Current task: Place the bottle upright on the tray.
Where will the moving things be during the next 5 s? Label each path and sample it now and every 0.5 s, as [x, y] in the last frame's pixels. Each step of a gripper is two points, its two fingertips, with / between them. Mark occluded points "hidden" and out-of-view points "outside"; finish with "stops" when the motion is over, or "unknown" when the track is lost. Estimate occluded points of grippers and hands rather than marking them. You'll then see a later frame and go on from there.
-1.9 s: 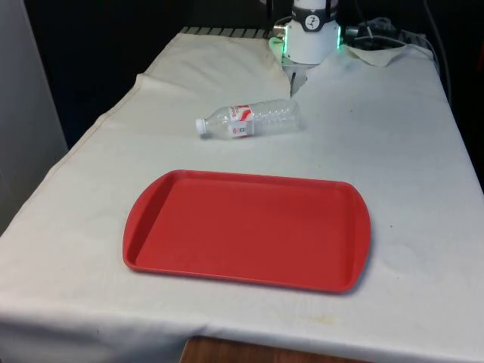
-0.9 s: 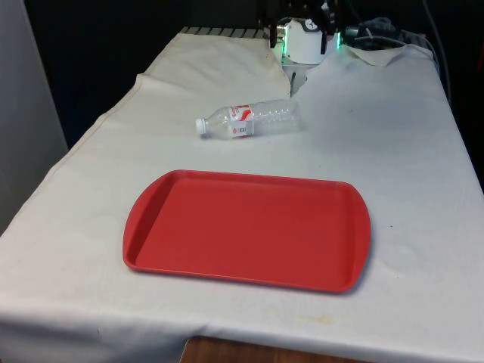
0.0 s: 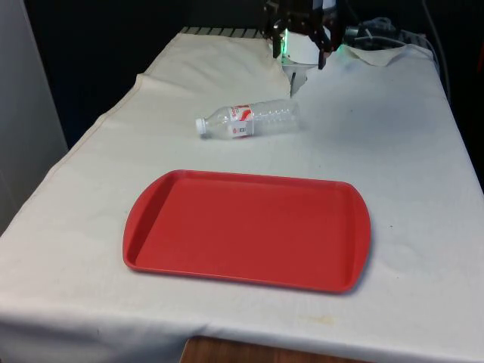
black two-finger gripper: [276, 57]/[321, 69] [278, 60]/[320, 74] [279, 61]/[318, 78] [276, 61]/[312, 80] [267, 61]/[301, 81] [257, 61]/[287, 81] [253, 66]/[280, 88] [253, 74]/[278, 95] [252, 79]/[276, 100] [251, 83]/[273, 103] [250, 88]/[271, 107]

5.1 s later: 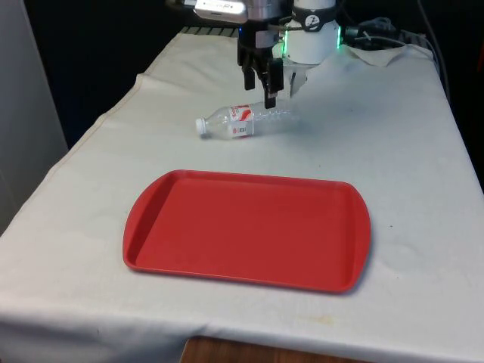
black two-finger gripper: [250, 89]/[270, 107] [243, 88]/[261, 105] [238, 88]/[256, 104] [230, 89]/[247, 106] [221, 92]/[236, 110] [219, 96]/[234, 115] [218, 100]/[232, 119] [218, 102]/[232, 121] [218, 102]/[232, 120] [223, 103]/[236, 121] [229, 107]/[242, 123]

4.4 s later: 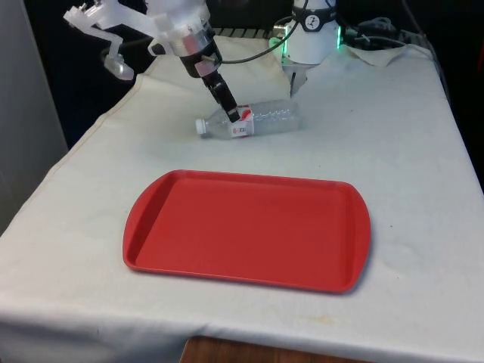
clear plastic bottle: [251, 119] [251, 119] [251, 119] [251, 119] [251, 119] [251, 119] [251, 118] [251, 116] [252, 114] [251, 104] [252, 89]
black two-finger gripper: [222, 103]/[235, 120] [228, 106]/[241, 123] [232, 110]/[246, 127] [231, 111]/[243, 128] [232, 116]/[244, 133] [234, 116]/[245, 134] [236, 116]/[246, 133] [238, 116]/[246, 129] [240, 116]/[245, 126] [240, 108]/[244, 115] [239, 94]/[244, 100]

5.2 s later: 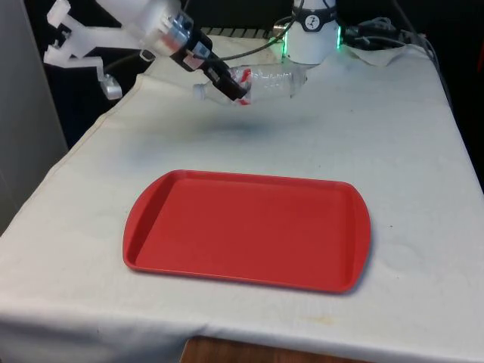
clear plastic bottle: [253, 84] [253, 77] [252, 70] [249, 67] [247, 64] [244, 60] [242, 57] [240, 56] [235, 59] [228, 61] [218, 62]
black two-finger gripper: [240, 88]/[244, 95] [239, 82]/[244, 87] [238, 75]/[243, 80] [236, 71]/[240, 76] [234, 67]/[238, 72] [231, 64]/[236, 68] [229, 61]/[233, 65] [227, 58]/[231, 62] [223, 60]/[226, 64] [216, 61]/[217, 66] [205, 62]/[206, 66]

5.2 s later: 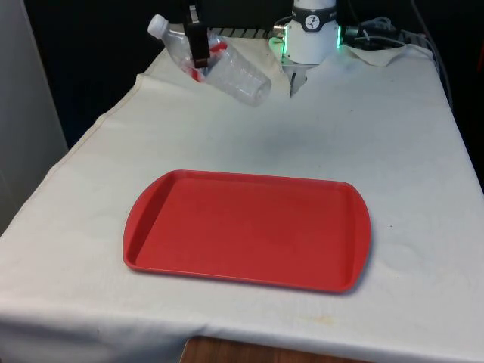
clear plastic bottle: [214, 63] [201, 63] [190, 63] [178, 64] [168, 64] [157, 65] [151, 69] [149, 74] [147, 81] [156, 88] [173, 92]
black two-finger gripper: [201, 63]/[201, 67] [189, 62]/[187, 65] [177, 61]/[175, 64] [166, 61]/[162, 64] [156, 60]/[151, 63] [146, 59]/[139, 62] [140, 61]/[132, 64] [138, 66]/[130, 69] [136, 71]/[128, 74] [145, 78]/[138, 82] [163, 84]/[158, 88]

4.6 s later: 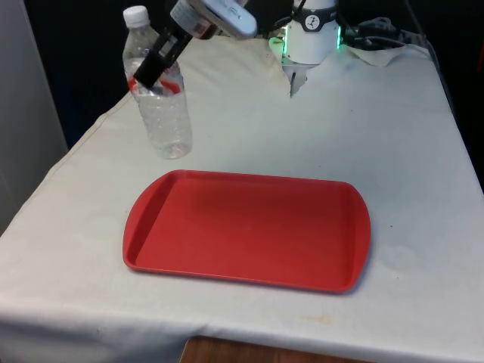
clear plastic bottle: [158, 89] [176, 93] [195, 93] [209, 95] [218, 98] [225, 102] [228, 118] [230, 136] [232, 153] [232, 157] [232, 159]
black two-finger gripper: [147, 80]/[141, 84] [167, 85]/[163, 88] [186, 86]/[183, 90] [200, 88]/[199, 92] [209, 92]/[208, 97] [216, 97]/[215, 101] [219, 112]/[218, 116] [221, 129]/[220, 134] [222, 144]/[221, 150] [222, 149]/[221, 156] [222, 151]/[221, 158]

